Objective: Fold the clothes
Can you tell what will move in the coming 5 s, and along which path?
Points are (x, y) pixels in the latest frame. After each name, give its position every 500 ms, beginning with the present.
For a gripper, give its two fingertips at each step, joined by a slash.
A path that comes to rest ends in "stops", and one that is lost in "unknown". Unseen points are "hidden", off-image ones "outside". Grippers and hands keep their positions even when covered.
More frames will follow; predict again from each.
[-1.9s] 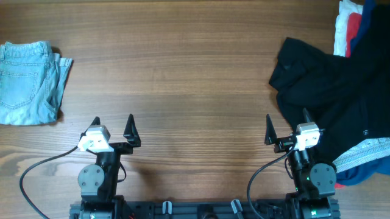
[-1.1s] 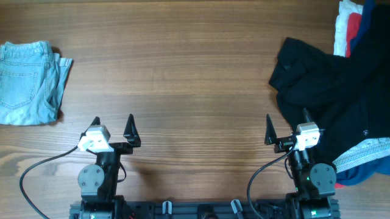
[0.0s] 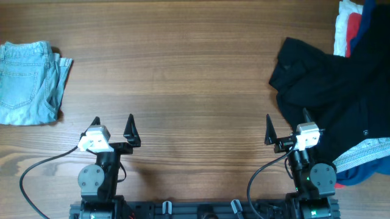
black shorts: (342, 93) (342, 93) (342, 93) (342, 93) (342, 93) (342, 93) (342, 93) (342, 93) (330, 93) (280, 85) (265, 86)
robot's left gripper: (98, 117)/(130, 115) (98, 117)/(130, 115) (98, 117)/(130, 115) (99, 117)/(130, 115) (103, 111)/(134, 106) (110, 112)/(140, 107) (116, 112)/(145, 106) (117, 112)/(145, 106) (117, 112)/(145, 106) (117, 112)/(145, 106) (122, 111)/(149, 106)
robot's right gripper: (269, 115)/(303, 109) (269, 115)/(303, 109) (269, 115)/(303, 109) (269, 115)/(302, 109) (271, 106)/(305, 101) (260, 87)/(281, 86) (269, 85)/(290, 86) (280, 91)/(280, 91) (264, 70)/(264, 70) (205, 52)/(205, 52) (259, 64)/(288, 73)

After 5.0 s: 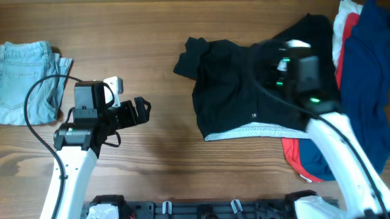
black shorts: (265, 86) (265, 86) (264, 87) (188, 94) stops
navy blue garment: (355, 102) (355, 102) (355, 102) (355, 102) (355, 102) (377, 91) (371, 92) (359, 96) (359, 97) (373, 91) (372, 94)
red garment: (329, 106) (329, 106) (329, 106) (329, 106) (329, 106) (361, 103) (357, 103) (344, 103) (341, 103) (356, 101) (359, 105)
white garment: (334, 73) (334, 73) (334, 73) (334, 73) (334, 73) (351, 77) (349, 77) (342, 75) (341, 75) (347, 76) (349, 79)
robot's left gripper: (122, 111)/(149, 106) (169, 123)/(194, 120) (217, 139)/(217, 139) (99, 98)/(117, 87) (143, 117)/(168, 109) (145, 117)/(171, 110) (145, 118)/(171, 111) (147, 138)/(171, 126) stops
robot's right gripper: (259, 64)/(288, 73) (316, 92)/(342, 113) (315, 94)/(342, 113) (314, 98)/(334, 112) (300, 125)/(308, 130) (352, 121)/(361, 135) (320, 88)/(334, 99) (294, 93)/(317, 101) (301, 113)/(309, 117) (362, 138)/(372, 149) (349, 95)/(362, 109)

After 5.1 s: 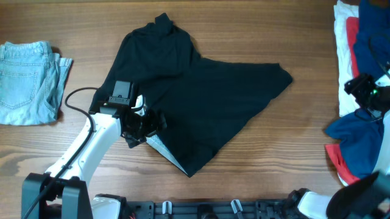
black shorts: (188, 97) (188, 97) (188, 97) (188, 97) (184, 98) (160, 102) (158, 103) (161, 99) (179, 100) (204, 115) (205, 115)
robot's left gripper: (147, 139)/(171, 127) (161, 150)/(185, 138) (185, 148)/(186, 148) (176, 166)/(192, 158) (189, 167)/(189, 167) (108, 146)/(108, 146) (106, 154)/(106, 154) (105, 155)/(105, 154) (144, 142)/(144, 142) (141, 167)/(154, 159) (133, 103)/(146, 95)
robot's right gripper: (345, 82)/(360, 95) (306, 83)/(325, 92) (306, 85)/(324, 94) (306, 85)/(324, 95) (305, 86)/(324, 96) (303, 95)/(321, 105) (238, 98)/(256, 99) (232, 125)/(236, 125) (297, 110)/(297, 110) (303, 122)/(312, 126) (300, 119)/(310, 123)

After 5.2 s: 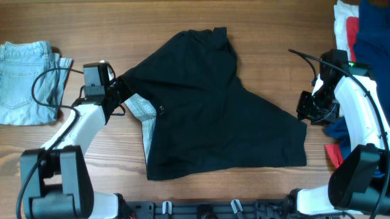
black shorts: (205, 114) (204, 112) (188, 99) (188, 99) (188, 99) (187, 102) (187, 106) stops
robot's left gripper: (123, 91)/(134, 83) (131, 59)/(131, 59) (122, 73)/(143, 61) (140, 75)/(156, 70) (145, 70)/(158, 67) (155, 87)/(155, 87) (129, 107)/(129, 107) (128, 114)/(128, 114) (128, 108)/(128, 108) stops
robot's right gripper: (300, 119)/(310, 122) (300, 118)/(310, 122) (299, 117)/(310, 120) (299, 117)/(310, 121) (299, 117)/(310, 121) (296, 111)/(307, 114) (228, 59)/(244, 58) (215, 57)/(216, 58) (273, 78)/(278, 80) (227, 54)/(240, 57) (250, 69)/(250, 69)

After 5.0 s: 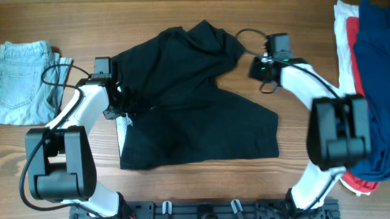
black shorts: (188, 106) (188, 106) (190, 106) (196, 105) (199, 105) (199, 105) (195, 102) (190, 100) (188, 100) (181, 102) (179, 103)
robot's left gripper: (128, 109)/(128, 109) (128, 109)/(128, 109) (128, 108)/(128, 108) (128, 109)/(129, 109) (126, 78)/(135, 74) (125, 75)/(130, 72) (109, 43)/(112, 41) (126, 99)/(138, 93) (137, 109)/(137, 109) (120, 126)/(121, 126) (108, 123)/(115, 119)
robot's right gripper: (250, 69)/(250, 69) (240, 57)/(253, 60) (235, 52)/(235, 52) (283, 92)/(290, 94) (280, 76)/(292, 78) (283, 78)/(294, 80) (283, 78)/(294, 81) (281, 86)/(293, 89) (276, 98)/(289, 100) (259, 130)/(270, 133) (252, 140)/(263, 144)

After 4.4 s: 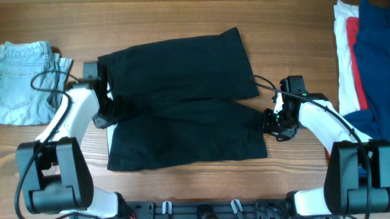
black shorts: (181, 102) (180, 103) (179, 103) (179, 103) (179, 103) (179, 103) (179, 103) (179, 101) (178, 98) (173, 109) (167, 112)
robot's left gripper: (120, 118)/(120, 118) (112, 123)/(116, 121) (90, 130)/(117, 116) (111, 159)/(134, 136) (128, 177)/(137, 160) (129, 166)/(129, 165) (128, 166)/(129, 165) (128, 168)/(128, 167) (119, 155)/(119, 155) (87, 129)/(87, 129) (93, 128)/(93, 128)
robot's right gripper: (260, 130)/(271, 133) (252, 140)/(262, 144) (257, 145)/(267, 151) (268, 132)/(280, 138) (267, 134)/(279, 139) (267, 135)/(279, 140) (253, 157)/(263, 163) (254, 150)/(254, 150) (281, 125)/(281, 125) (294, 74)/(294, 74) (225, 153)/(234, 152)

